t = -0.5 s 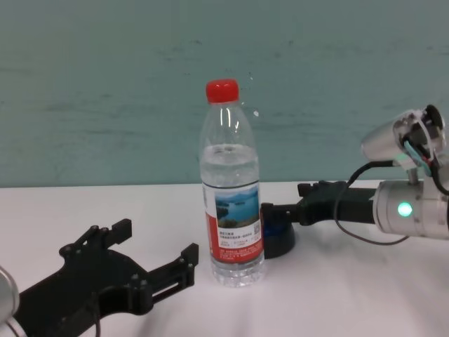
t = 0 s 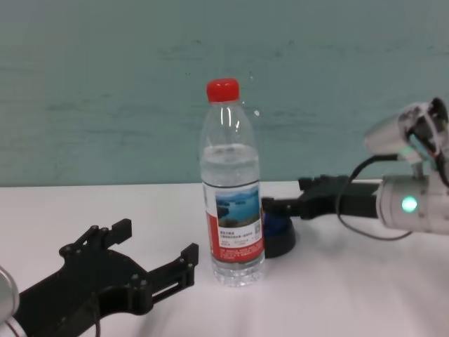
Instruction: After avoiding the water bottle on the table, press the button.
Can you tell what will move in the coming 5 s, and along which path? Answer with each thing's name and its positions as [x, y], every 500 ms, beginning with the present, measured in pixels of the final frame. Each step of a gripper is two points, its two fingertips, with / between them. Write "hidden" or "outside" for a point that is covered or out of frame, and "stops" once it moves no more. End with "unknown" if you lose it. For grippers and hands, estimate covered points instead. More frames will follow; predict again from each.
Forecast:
robot's right gripper: [267, 206]/[303, 188] [277, 173]/[315, 156] [290, 162]/[328, 144] [318, 151]/[357, 132] [346, 140]/[389, 122] [348, 145]/[396, 127] [331, 155]/[381, 136] [309, 171]/[359, 151] [298, 198]/[347, 179] [302, 213]/[350, 198] [308, 209]/[355, 198]

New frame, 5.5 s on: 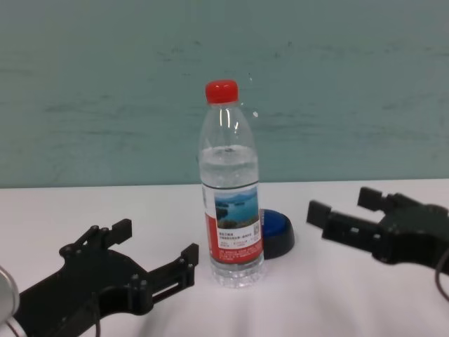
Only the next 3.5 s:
robot's right gripper: [302, 226]/[351, 211] [294, 243]/[344, 219] [293, 239]/[343, 214] [295, 236]/[345, 212] [302, 232]/[353, 210] [313, 233]/[363, 210] [318, 235]/[368, 211] [318, 235]/[368, 211]

